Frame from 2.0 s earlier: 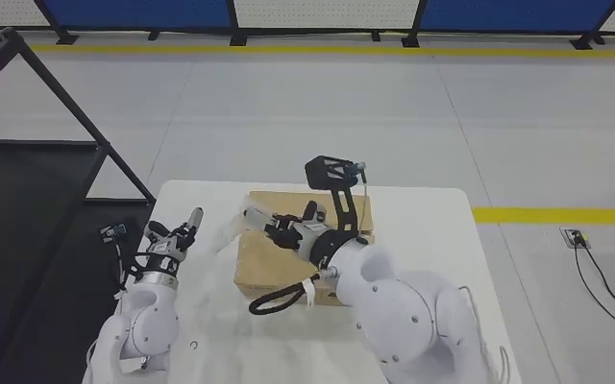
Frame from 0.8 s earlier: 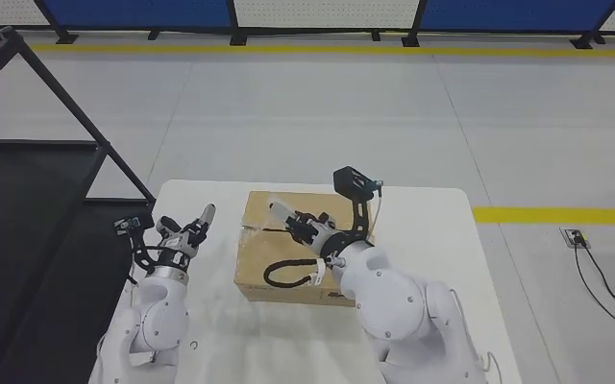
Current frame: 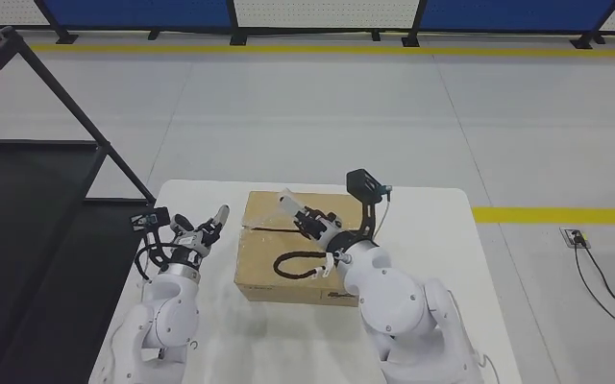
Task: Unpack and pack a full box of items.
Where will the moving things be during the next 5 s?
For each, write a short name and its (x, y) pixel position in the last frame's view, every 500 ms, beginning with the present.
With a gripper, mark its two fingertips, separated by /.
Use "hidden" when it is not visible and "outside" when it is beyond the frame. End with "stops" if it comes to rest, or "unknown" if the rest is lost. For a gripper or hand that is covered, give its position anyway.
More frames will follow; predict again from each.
clear tape strip: (262, 212) (265, 218) (266, 220) (268, 222) (276, 223) (283, 224) (290, 225) (295, 223) (296, 225) (296, 231) (295, 236)
robot's left gripper: (180, 220)/(229, 207) (199, 219)/(250, 214) (210, 223)/(261, 222) (210, 225)/(262, 225) (210, 226)/(262, 225) (211, 226)/(264, 225) stops
robot's right gripper: (278, 199)/(324, 223) (284, 207)/(329, 231) (285, 210)/(330, 235) (289, 211)/(334, 237) (302, 209)/(345, 238) (316, 205)/(358, 237) (332, 208)/(372, 242) (335, 204)/(374, 235) (331, 216)/(365, 244) (326, 220)/(359, 243) (320, 247)/(365, 237)

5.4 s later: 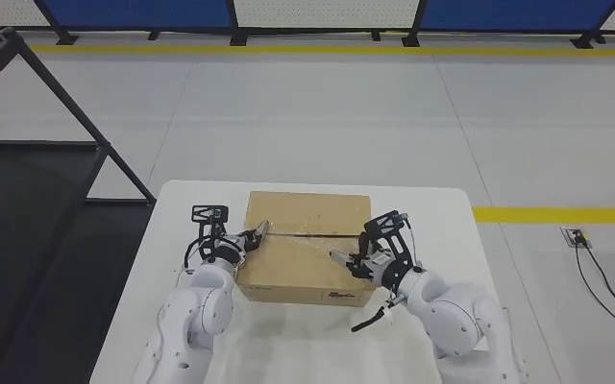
clear tape strip: (295, 241) (296, 237) (297, 233) (298, 230) (299, 230) (300, 231) (301, 232) stops
robot's right gripper: (326, 257)/(361, 239) (333, 248)/(347, 241) (336, 235)/(336, 234) (335, 222)/(336, 222) (337, 221)/(338, 221) (346, 227)/(346, 227) (338, 235)/(359, 227) (341, 231)/(368, 221) (350, 229)/(380, 221) (344, 226)/(377, 217) (314, 275)/(365, 243)

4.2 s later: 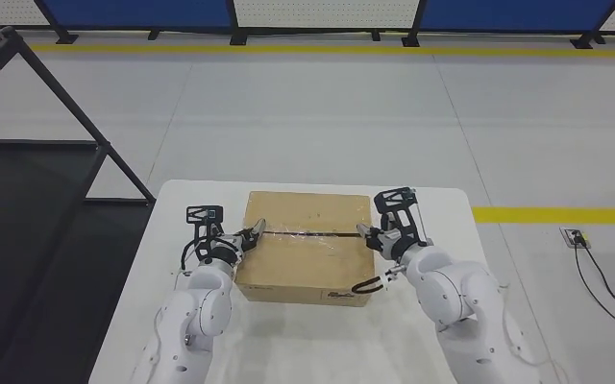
robot's right gripper: (353, 228)/(383, 220) (329, 242)/(368, 225) (321, 270)/(374, 245) (318, 257)/(373, 239) (334, 251)/(386, 236) (352, 232)/(395, 224) (319, 265)/(361, 247) (326, 258)/(345, 249) (324, 258)/(346, 248) (336, 246)/(337, 246) (343, 242)/(344, 242)

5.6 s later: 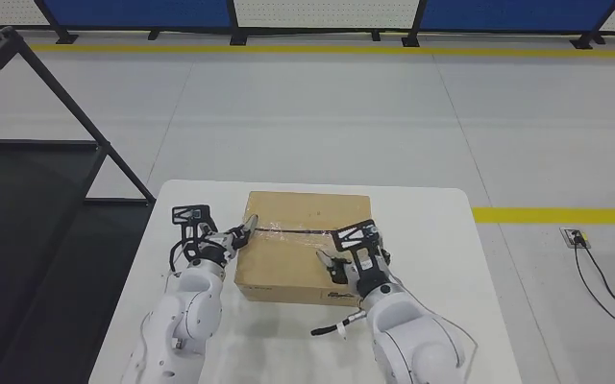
clear tape strip: (306, 233) (306, 233) (306, 233) (304, 231) (303, 229) (300, 224) (299, 223) (299, 225) stops
robot's left gripper: (207, 220)/(259, 216) (208, 219)/(260, 216) (208, 219)/(261, 215) (209, 219)/(261, 215) (207, 218)/(260, 214) (204, 217)/(257, 212) (185, 213)/(236, 201) (182, 213)/(233, 201) (205, 214)/(257, 209) (215, 219)/(267, 218) (217, 220)/(269, 220)
robot's right gripper: (313, 257)/(374, 234) (319, 270)/(359, 218) (329, 259)/(340, 240) (337, 246)/(337, 245) (342, 231)/(342, 231) (341, 216)/(341, 215) (326, 214)/(326, 213) (325, 223)/(326, 223) (328, 230)/(329, 229) stops

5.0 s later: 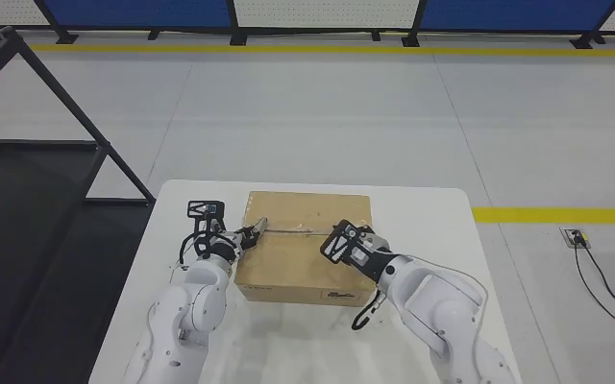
robot's left gripper: (217, 220)/(269, 220) (217, 220)/(269, 220) (217, 220)/(269, 220) (217, 221)/(268, 221) (218, 221)/(270, 222) (218, 221)/(270, 223) (216, 222)/(268, 223) (198, 224)/(251, 222) (164, 224)/(216, 213) (158, 229)/(209, 217) (167, 221)/(219, 214)
robot's right gripper: (332, 230)/(332, 230) (335, 228)/(335, 228) (336, 235)/(337, 235) (338, 240)/(347, 228) (347, 233)/(367, 213) (347, 229)/(371, 209) (323, 225)/(323, 224) (294, 225)/(294, 225) (281, 236)/(282, 235) (269, 229)/(269, 228) (306, 241)/(306, 240)

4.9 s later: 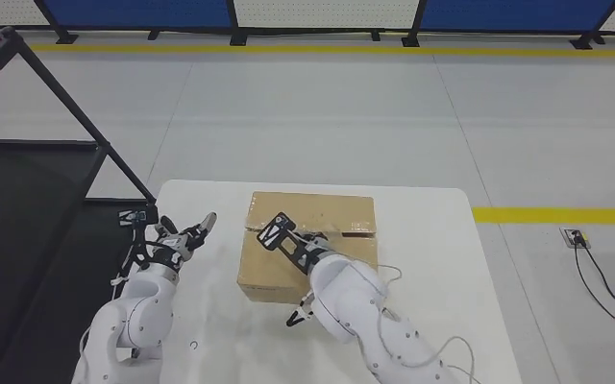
brown cardboard box: (308, 249) (312, 249) (314, 250) (315, 250) (315, 250) (315, 250) (315, 250) (315, 250) (315, 250) (320, 250) (324, 250)
clear tape strip: (307, 231) (310, 232) (312, 232) (313, 232) (313, 232) (313, 232) (313, 232) (313, 232) (313, 232) (317, 234) (321, 235)
robot's right gripper: (298, 239)/(299, 239) (327, 236)/(327, 236) (342, 232)/(342, 232) (314, 229)/(314, 228) (341, 234)/(341, 234) (353, 232)/(353, 232) (360, 226)/(361, 226) (327, 222)/(328, 222) (321, 224)/(321, 224) (316, 230)/(316, 230) (340, 235)/(341, 236)

